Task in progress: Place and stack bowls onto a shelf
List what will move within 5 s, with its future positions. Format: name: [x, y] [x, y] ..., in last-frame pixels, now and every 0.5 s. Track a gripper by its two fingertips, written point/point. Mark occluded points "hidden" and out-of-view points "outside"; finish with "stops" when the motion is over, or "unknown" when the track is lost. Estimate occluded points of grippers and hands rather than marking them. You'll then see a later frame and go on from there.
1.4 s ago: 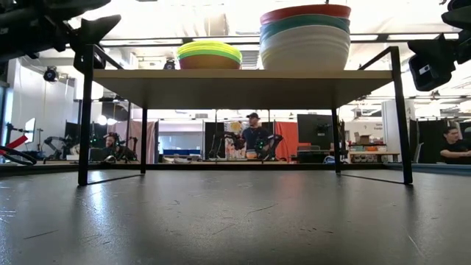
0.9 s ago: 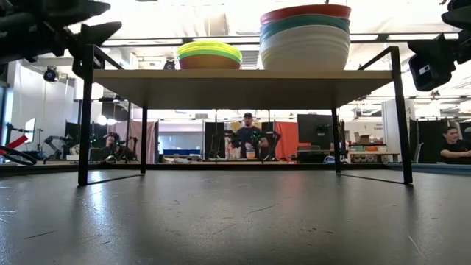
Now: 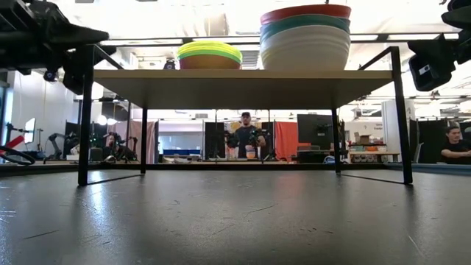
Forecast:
left gripper: [116, 49]/[109, 34] [124, 63]/[110, 61] [123, 71]/[110, 72] stops

